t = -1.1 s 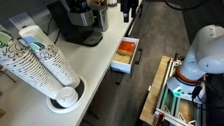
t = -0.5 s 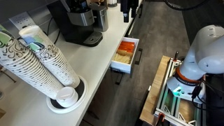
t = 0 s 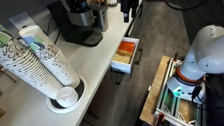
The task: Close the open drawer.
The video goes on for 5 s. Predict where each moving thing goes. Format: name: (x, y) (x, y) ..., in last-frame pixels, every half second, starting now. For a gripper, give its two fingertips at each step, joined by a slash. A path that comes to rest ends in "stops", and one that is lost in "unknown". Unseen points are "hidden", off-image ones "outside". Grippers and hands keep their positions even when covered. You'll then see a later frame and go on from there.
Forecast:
gripper: (134, 18)/(127, 22) (137, 28)/(131, 32) (138, 36)/(132, 38) (138, 36)/(132, 38) (139, 37)/(133, 39) (141, 42)/(135, 43) (138, 46)/(132, 45) (137, 46)/(131, 45) (140, 46)/(134, 45) (142, 47)/(136, 46) (141, 48)/(134, 46)

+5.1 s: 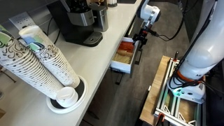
white drawer with dark front and black handle: (124, 55) (122, 55) (118, 54) (115, 54) (113, 53) (111, 53) (110, 53) stops
gripper: (140, 48)/(134, 46) (137, 48)/(131, 44) (133, 47)/(127, 42) (129, 46)/(124, 40) (126, 46)/(121, 39) (125, 46)/(120, 39) (123, 46)/(119, 38) (122, 46)/(118, 38) (123, 46)/(118, 38) (129, 43)/(124, 37) (135, 37)/(129, 32)

